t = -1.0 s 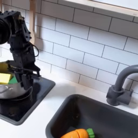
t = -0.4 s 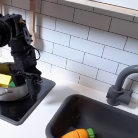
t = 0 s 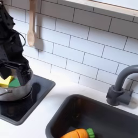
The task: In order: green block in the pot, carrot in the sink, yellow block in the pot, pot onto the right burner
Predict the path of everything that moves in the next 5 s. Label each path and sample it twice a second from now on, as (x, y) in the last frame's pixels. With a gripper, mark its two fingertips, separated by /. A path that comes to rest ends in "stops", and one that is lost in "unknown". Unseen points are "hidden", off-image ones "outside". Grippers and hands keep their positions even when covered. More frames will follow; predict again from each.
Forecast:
gripper: (10, 77)/(27, 82) outside/(17, 76) outside/(16, 65) (1, 36)/(19, 41) (4, 29)/(22, 33) (4, 28)/(22, 33) outside/(15, 19) outside/(14, 4) outside outside outside

